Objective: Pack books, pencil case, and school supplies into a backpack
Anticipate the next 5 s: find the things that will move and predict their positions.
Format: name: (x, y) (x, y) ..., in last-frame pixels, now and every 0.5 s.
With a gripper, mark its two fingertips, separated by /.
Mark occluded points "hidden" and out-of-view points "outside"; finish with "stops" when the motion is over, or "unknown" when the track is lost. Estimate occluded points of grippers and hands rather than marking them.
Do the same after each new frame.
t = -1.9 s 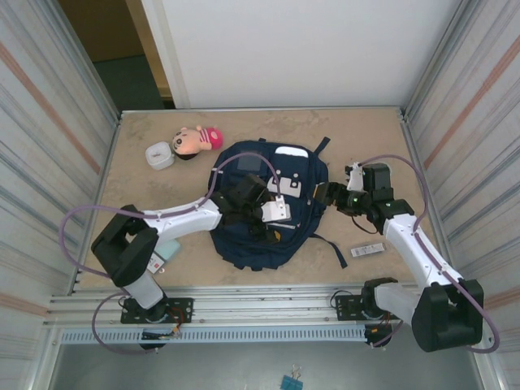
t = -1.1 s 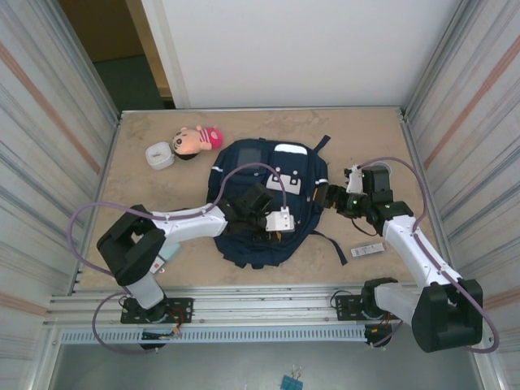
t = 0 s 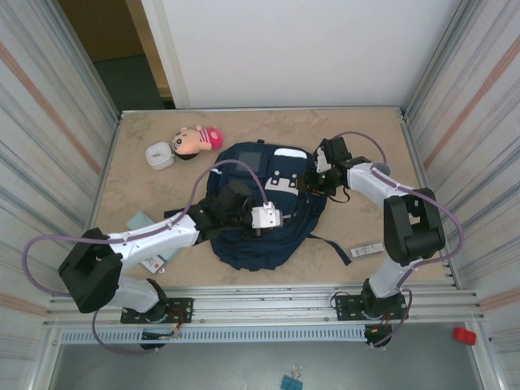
robot's left gripper: (274, 221)/(274, 221) (274, 220)/(274, 221) (273, 220)/(273, 221) (274, 217)/(274, 218) (274, 218)/(274, 219) (274, 218)/(274, 218) (274, 217)/(275, 218) (275, 218)/(275, 218) (276, 211)/(276, 211) (280, 200)/(280, 200) (282, 195)/(282, 196)
robot's right gripper: (301, 188)/(311, 190) (307, 191)/(314, 192) (309, 195)/(311, 195) (311, 197)/(317, 200) (306, 196)/(314, 199) (308, 195)/(315, 197) (310, 193)/(314, 194) (314, 189)/(315, 189) (315, 190)/(316, 190) (313, 201)/(314, 201) (306, 206)/(307, 206)

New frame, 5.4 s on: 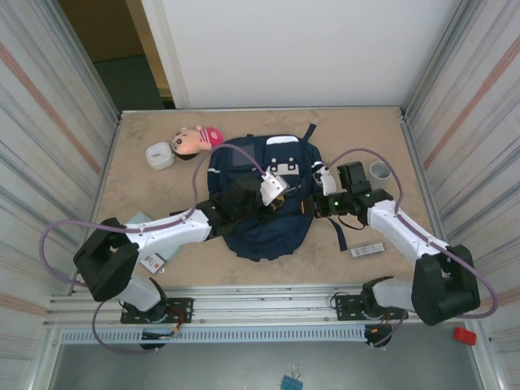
navy blue backpack: (265, 194) (265, 194) (265, 193) (265, 194) (265, 194) (265, 194) (265, 194) (266, 194) (270, 194) (274, 193) (280, 199)
robot's left gripper: (281, 195)/(281, 196) (279, 193)/(279, 193) (282, 187)/(283, 187) (276, 188)/(276, 189) (278, 193)/(278, 193) (271, 193)/(278, 200) (265, 226)/(277, 229) (272, 222)/(276, 222) (263, 225)/(263, 225) (272, 220)/(273, 220) (252, 208)/(252, 208)
robot's right gripper: (302, 207)/(305, 207) (301, 208)/(301, 208) (287, 213)/(287, 212) (298, 195)/(310, 201) (285, 181)/(292, 195) (286, 184)/(287, 186) (285, 186)/(286, 188) (285, 187)/(286, 189) (298, 178)/(299, 180) (278, 188)/(285, 199) (300, 171)/(301, 172)

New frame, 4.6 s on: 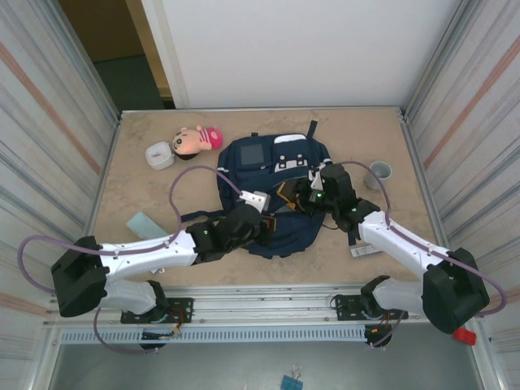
navy blue backpack: (275, 193) (281, 201) (286, 206) (284, 203) (283, 200) (277, 198) stops
light blue notebook: (153, 236) (153, 236) (153, 236) (153, 236) (153, 236) (153, 236) (160, 230) (172, 220) (186, 212) (204, 206) (223, 200)
robot's left gripper: (273, 220)/(273, 220) (247, 204)/(247, 204) (237, 190)/(238, 190) (224, 185)/(237, 186) (170, 209)/(195, 195) (138, 243)/(158, 221) (145, 240)/(161, 224) (149, 228)/(161, 214) (189, 216)/(197, 200) (219, 211)/(224, 193) (226, 202)/(228, 185)
robot's right gripper: (280, 190)/(284, 196) (302, 166)/(303, 167) (299, 158)/(299, 159) (298, 153)/(299, 155) (291, 150)/(292, 151) (280, 154)/(281, 155) (275, 156)/(281, 162) (296, 182)/(312, 193) (291, 198)/(308, 203) (243, 216)/(257, 215) (245, 208)/(253, 208)

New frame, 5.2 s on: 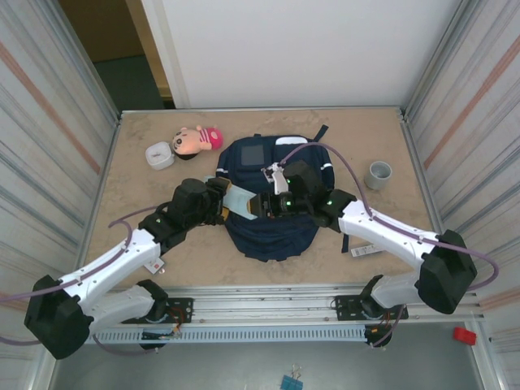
light blue notebook: (230, 197) (295, 153) (336, 155) (334, 160) (337, 162) (342, 164) (334, 181) (299, 207) (273, 188) (269, 187) (265, 186)
robot's left gripper: (227, 204)/(229, 184) (223, 190)/(238, 175) (253, 191)/(266, 211) (267, 195)/(273, 221) (268, 196)/(274, 223) (271, 204)/(271, 205) (267, 166)/(267, 167) (271, 159)/(272, 159) (277, 157)/(277, 158) (278, 153)/(278, 154) (270, 150)/(270, 151)
robot's right gripper: (250, 205)/(256, 204) (315, 164)/(318, 166) (355, 167)/(357, 171) (356, 172)/(357, 177) (358, 174)/(359, 178) (361, 175)/(362, 180) (367, 197)/(370, 203) (319, 218)/(321, 223) (282, 193)/(285, 198) (262, 179)/(266, 194) (270, 194)/(277, 211)

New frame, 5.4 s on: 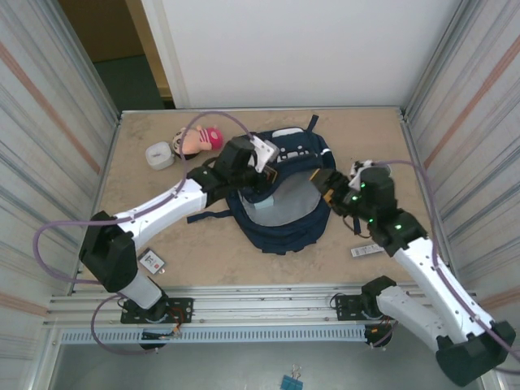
ID card holder: (151, 261) (151, 261) (151, 261) (152, 260) (154, 259) (161, 252) (162, 250) (163, 250) (164, 250) (182, 235) (208, 216)
robot's left gripper: (273, 172)/(274, 172) (273, 217)/(278, 226) (233, 193)/(259, 198) (156, 264)/(177, 240) (160, 265)/(179, 242) (177, 234)/(198, 213) (158, 264)/(169, 237) (159, 266)/(164, 239) (161, 260)/(165, 244) (176, 242)/(179, 227) (210, 224)/(213, 208)
robot's right gripper: (313, 177)/(323, 190) (320, 182)/(334, 193) (322, 185)/(337, 195) (312, 184)/(327, 193) (307, 185)/(321, 194) (301, 185)/(315, 193) (300, 186)/(315, 193) (299, 186)/(314, 193) (299, 185)/(314, 193) (280, 191)/(292, 198) (238, 217)/(250, 220)

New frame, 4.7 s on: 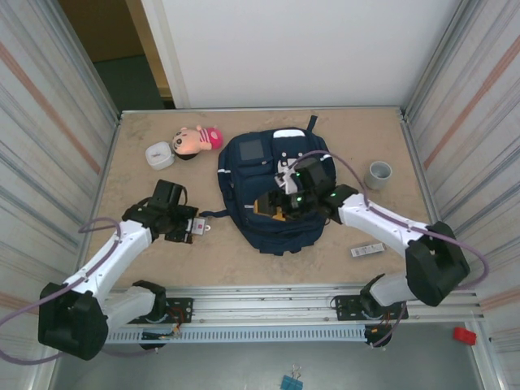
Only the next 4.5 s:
ID card holder: (193, 225) (217, 210) (225, 207) (256, 190) (311, 170) (337, 174) (339, 180) (316, 200) (303, 212) hidden
robot's left gripper: (192, 232)/(196, 216) (218, 217)/(221, 201) (228, 214)/(230, 197) (230, 211)/(235, 187) (235, 190)/(255, 188) (277, 199)/(287, 224) (288, 202)/(288, 202) (287, 172)/(287, 173) (284, 168)/(285, 169) (283, 162)/(283, 163)
robot's right gripper: (256, 209)/(269, 213) (232, 215)/(243, 217) (233, 211)/(238, 212) (252, 199)/(254, 199) (332, 174)/(333, 176) (344, 182)/(345, 184) (347, 189)/(348, 191) (337, 211)/(338, 213) (296, 202)/(297, 205) (280, 181)/(282, 186)

